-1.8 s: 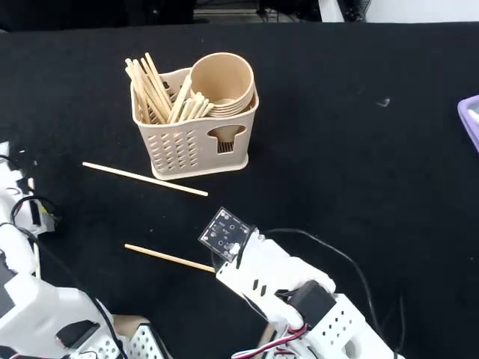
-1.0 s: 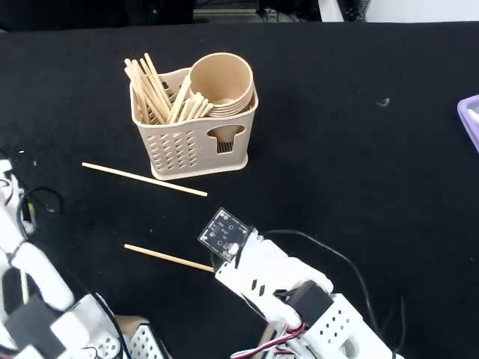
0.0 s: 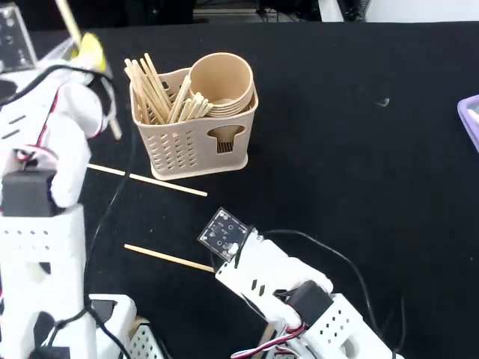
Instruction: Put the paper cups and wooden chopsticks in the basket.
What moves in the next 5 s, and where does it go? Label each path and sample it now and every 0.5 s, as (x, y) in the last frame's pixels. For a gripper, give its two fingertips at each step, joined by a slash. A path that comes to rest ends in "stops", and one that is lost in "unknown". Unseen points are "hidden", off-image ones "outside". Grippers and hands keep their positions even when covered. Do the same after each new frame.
wooden chopstick: (87, 62) (141, 43) (147, 61) (173, 120) stops
wooden chopstick: (144, 179) (144, 179) (144, 179) (144, 179) (144, 179) (144, 179) (144, 179) (143, 186) (138, 214) (134, 227) (133, 230)
wooden chopstick: (188, 263) (188, 263) (188, 263) (188, 263) (188, 263) (188, 263) (188, 263) (187, 264) (186, 269) (184, 272) (183, 274)
left gripper: (85, 36)/(75, 40) (127, 0)/(117, 0) (142, 32)/(132, 34) (156, 43)/(135, 45) (72, 83)/(47, 90) (69, 110)/(45, 120) (86, 134)/(64, 145) (99, 157)/(78, 167) (98, 179)/(80, 182) (98, 187)/(80, 191) (100, 187)/(79, 194)

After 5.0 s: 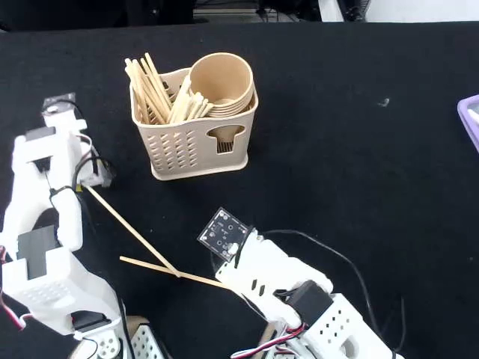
wooden chopstick: (132, 230) (132, 230) (112, 201) (87, 168) (66, 107) (95, 69) (116, 62) (122, 61) (141, 84) (159, 107) (159, 107)
wooden chopstick: (183, 274) (183, 274) (188, 274) (193, 273) stops
left gripper: (100, 187)/(79, 194) (100, 195)/(89, 205) (79, 161)/(70, 169) (55, 121)/(47, 126) (25, 46)/(17, 51) (57, 4)/(47, 6) (89, 3)/(78, 3) (105, 8)/(94, 8) (102, 54)/(86, 56) (89, 132)/(75, 137) (100, 194)/(90, 199)
right gripper: (212, 252)/(219, 247) (212, 252)/(219, 247) (212, 252)/(219, 247) (212, 252)/(219, 247) (212, 252)/(219, 247) (212, 252)/(219, 247) (212, 252)/(219, 247) (212, 252)/(219, 247) (215, 256)/(222, 250) (215, 270)/(222, 259) (202, 298)/(209, 275)

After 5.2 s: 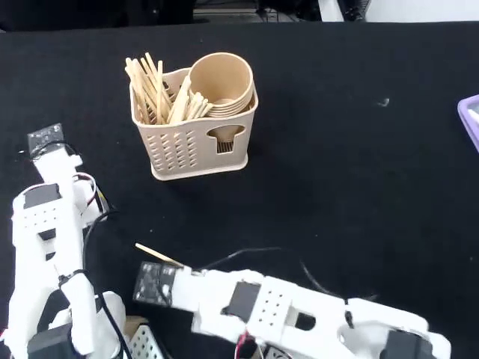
wooden chopstick: (195, 272) (197, 266) (197, 267) (197, 268) (197, 270) (197, 272) (202, 248) (217, 189) (199, 127) (160, 64) (146, 64)
left gripper: (106, 206)/(97, 211) (84, 212)/(76, 218) (86, 214)/(77, 220) (87, 216)/(79, 222) stops
right gripper: (197, 306)/(204, 278) (204, 289)/(211, 265) (205, 285)/(212, 266) (207, 281)/(212, 267) (208, 280)/(212, 271) (208, 280)/(211, 273) (212, 260)/(216, 252) (225, 211)/(232, 205) (202, 145)/(211, 139) (155, 67)/(165, 61) (141, 57)/(153, 49)

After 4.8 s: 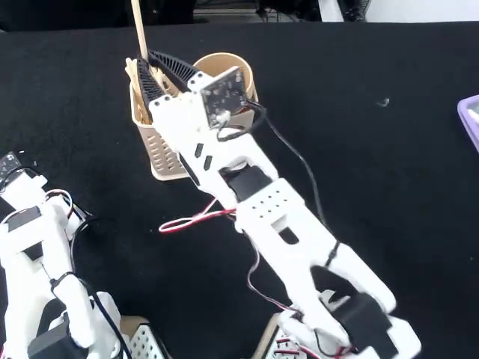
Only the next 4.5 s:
wooden chopstick: (144, 55) (149, 78) (153, 101) stops
left gripper: (88, 217)/(79, 223) (88, 218)/(80, 224) (88, 218)/(80, 224) (90, 220)/(81, 226) (113, 215)/(103, 218) (124, 224)/(114, 225) (130, 236)/(121, 237) (133, 239)/(123, 240) (135, 242)/(125, 243) (138, 245)/(128, 245)
right gripper: (139, 58)/(148, 52) (143, 56)/(160, 45) (146, 54)/(171, 38) (194, 136)/(203, 130) (254, 174)/(260, 170) (274, 204)/(281, 202) (284, 236)/(292, 234) stops

